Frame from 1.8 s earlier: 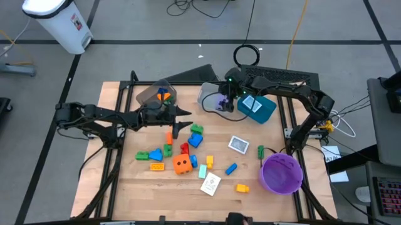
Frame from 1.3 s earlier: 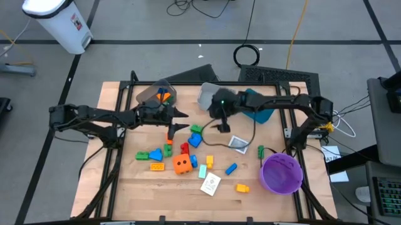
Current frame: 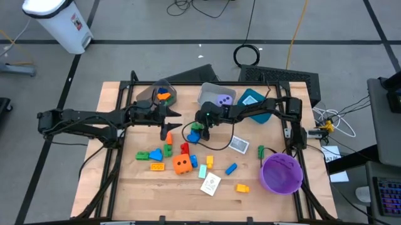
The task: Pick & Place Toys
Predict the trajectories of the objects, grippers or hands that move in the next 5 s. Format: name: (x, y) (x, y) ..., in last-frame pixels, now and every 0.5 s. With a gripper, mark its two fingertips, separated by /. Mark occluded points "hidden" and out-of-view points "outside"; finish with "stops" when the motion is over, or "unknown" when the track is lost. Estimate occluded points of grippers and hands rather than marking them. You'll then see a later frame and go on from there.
green toy block: (197, 127) (197, 126) (198, 125) (201, 124) (202, 124) (203, 124) (202, 125) (200, 126) (199, 128) (200, 120) (200, 118)
robot's left gripper: (182, 116)/(183, 125) (182, 116)/(183, 125) (182, 119)/(183, 128) (182, 118)/(183, 127) (182, 118)/(183, 127) (182, 117)/(183, 127) (182, 117)/(183, 126) (182, 117)/(183, 126) (182, 115)/(184, 123) (187, 108)/(190, 114) (198, 116)/(201, 124)
robot's right gripper: (195, 130)/(197, 121) (199, 130)/(202, 122) (200, 129)/(201, 124) (200, 124)/(200, 122) (202, 126)/(203, 122) (205, 127)/(206, 119) (205, 127)/(206, 120) (207, 127)/(208, 122) (201, 127)/(202, 121) (202, 121)/(202, 119) (207, 127)/(207, 121)

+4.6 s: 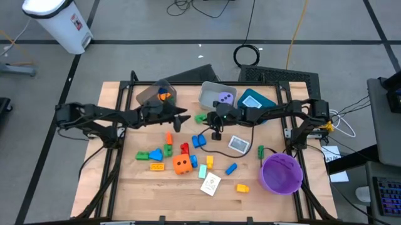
robot's left gripper: (187, 110)/(191, 116) (200, 116)/(203, 124) (197, 110)/(200, 118) (196, 112)/(200, 120) (198, 116)/(199, 120) (199, 122)/(200, 122) (200, 121)/(200, 121) (200, 117)/(202, 123) (206, 110)/(208, 119) (205, 115)/(207, 123) (198, 122)/(198, 130)
robot's right gripper: (203, 123)/(203, 121) (208, 129)/(209, 121) (213, 132)/(214, 121) stops

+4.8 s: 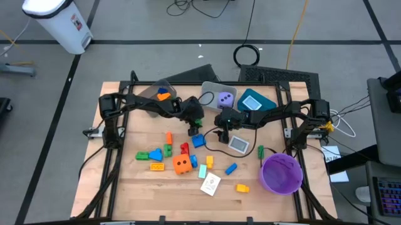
green toy block: (197, 121) (194, 122) (190, 123) (187, 125) (184, 127) (183, 127) (183, 128) (184, 128) hidden hidden hidden
robot's left gripper: (199, 121)/(200, 129) (194, 113)/(196, 121) (186, 113)/(193, 118) (184, 114)/(190, 119) (184, 118)/(190, 124) (184, 115)/(188, 122) (179, 115)/(179, 124) (182, 121)/(176, 128) (187, 125)/(180, 130) stops

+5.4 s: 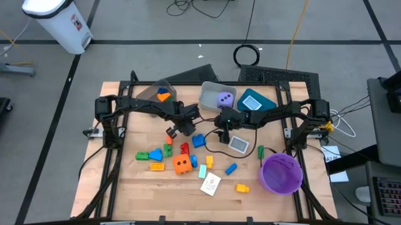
robot's left gripper: (187, 127)/(186, 129) (187, 125)/(186, 126) (176, 96)/(175, 97) (163, 85)/(163, 86) (164, 86)/(165, 89) (169, 88)/(172, 94) (186, 112)/(186, 118) (192, 134)/(192, 141) (172, 149)/(173, 155) (151, 150)/(154, 156) (139, 153)/(140, 159)

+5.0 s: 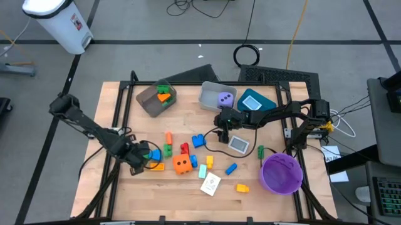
green toy block: (142, 156) hidden hidden hidden hidden hidden hidden hidden (159, 108) (155, 97) (151, 101)
robot's left gripper: (139, 153)/(140, 159) (139, 153)/(141, 159) (141, 149)/(143, 158) (141, 150)/(143, 159) (142, 152)/(143, 158) (139, 145)/(141, 152) (148, 127)/(151, 133) (154, 117)/(157, 124) (156, 107)/(159, 114) (155, 93)/(159, 99) (155, 92)/(160, 99)

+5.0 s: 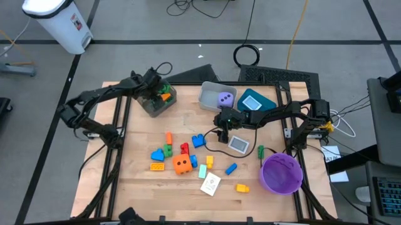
robot's left gripper: (155, 92)/(160, 99) (165, 91)/(169, 97) (180, 115)/(181, 124) (200, 137)/(199, 148) (206, 133)/(205, 143) (204, 123)/(204, 134) (203, 112)/(204, 122) (203, 113)/(204, 123) stops
robot's right gripper: (212, 131)/(213, 122) (212, 131)/(213, 122) (212, 131)/(213, 122) (208, 129)/(210, 120) (204, 128)/(205, 119) (226, 135)/(228, 125) (235, 152)/(237, 143) (237, 146)/(240, 137) (236, 148)/(240, 135) stops

